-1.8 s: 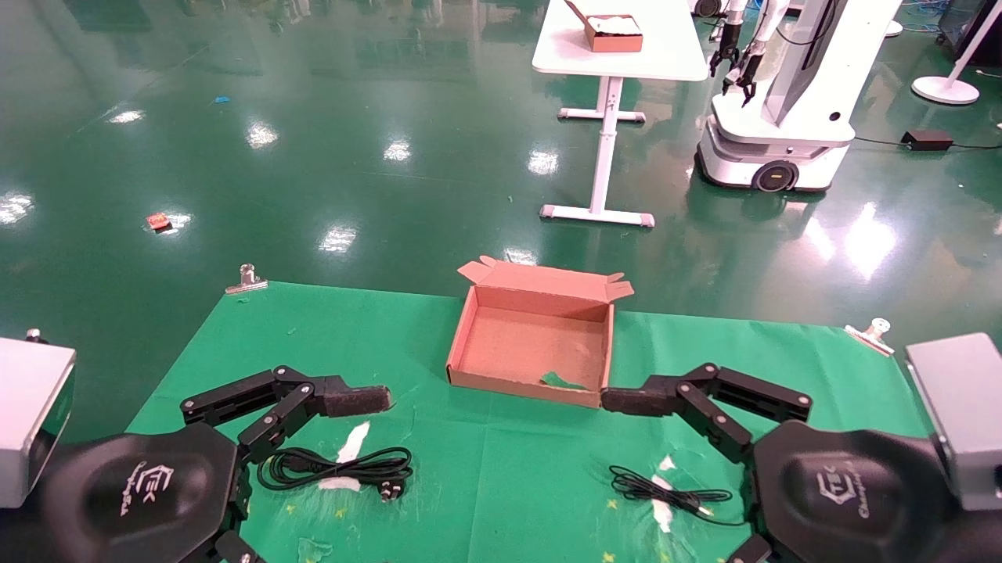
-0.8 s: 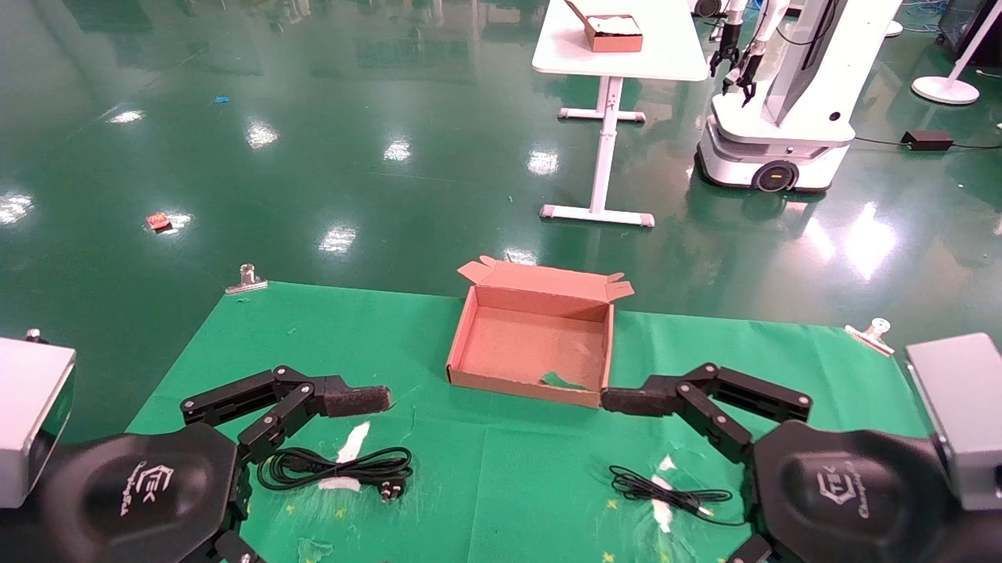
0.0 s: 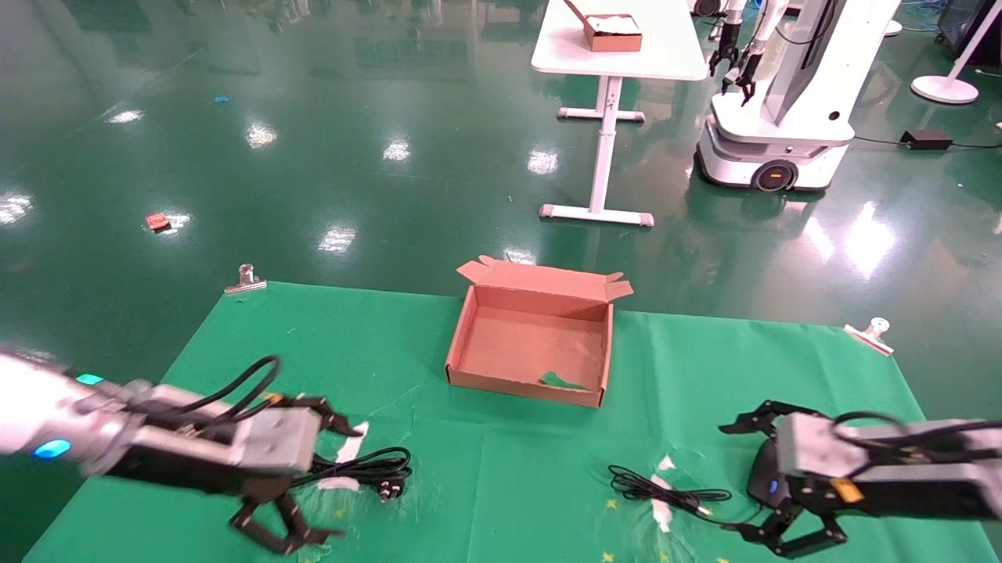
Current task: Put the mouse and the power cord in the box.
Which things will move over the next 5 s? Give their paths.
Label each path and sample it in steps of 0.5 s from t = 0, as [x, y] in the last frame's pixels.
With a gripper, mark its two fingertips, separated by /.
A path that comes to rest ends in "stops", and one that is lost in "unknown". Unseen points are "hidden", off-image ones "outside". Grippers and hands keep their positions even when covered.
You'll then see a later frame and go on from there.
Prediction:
black bundled power cord: [335, 471] [335, 471] [335, 471] [335, 471] [335, 471] [337, 472] [329, 458] [361, 270] [438, 95] [428, 155] [466, 201]
black wired mouse: [769, 474] [769, 474] [769, 474] [769, 474] [769, 474] [769, 474] [763, 467] [694, 378] [570, 286] [528, 353] [532, 353]
robot's left gripper: [355, 507]/[367, 432] [342, 476]/[356, 415] [330, 489]/[347, 430] [325, 496]/[343, 437] [330, 490]/[345, 442] [337, 479]/[344, 454] [334, 460]/[336, 451] [375, 274]/[372, 267] [433, 124]/[428, 117] [427, 161]/[423, 154] [450, 201]/[447, 194]
robot's right gripper: [708, 501]/[710, 429] [705, 508]/[698, 443] [695, 514]/[686, 450] [697, 518]/[688, 454] [693, 512]/[685, 458] [687, 498]/[683, 471] [691, 452]/[690, 443] [706, 269]/[707, 262] [582, 212]/[583, 206] [556, 295]/[557, 290] [567, 299]/[569, 290]

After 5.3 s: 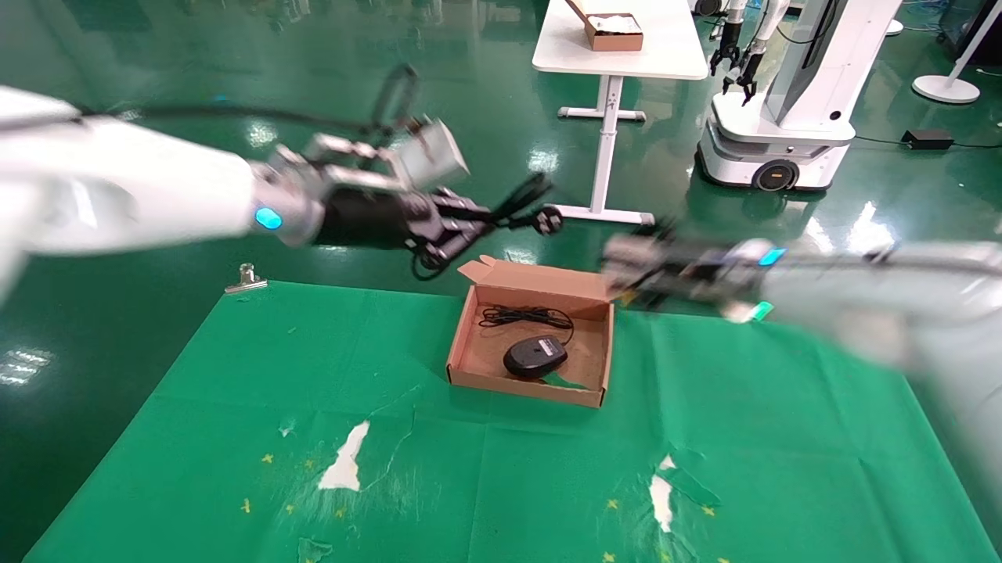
black bundled power cord: [485, 225] [556, 297] [535, 357] [528, 366] stops
robot's left gripper: [488, 227]/[486, 220] [548, 288]/[545, 281] [551, 295]/[546, 285] [545, 317]/[531, 288] [518, 346]/[491, 295] [469, 394]/[443, 318] [403, 504]/[392, 386] outside/[373, 429] outside/[375, 422] stops
robot's right gripper: [616, 259]/[620, 243] [661, 233]/[668, 193] [661, 243]/[670, 187] [632, 257]/[653, 198] [607, 272]/[640, 212] [598, 312]/[633, 243] [602, 443]/[622, 339] outside/[619, 428] [612, 548]/[619, 409] [611, 539]/[619, 403] [611, 536]/[619, 402]

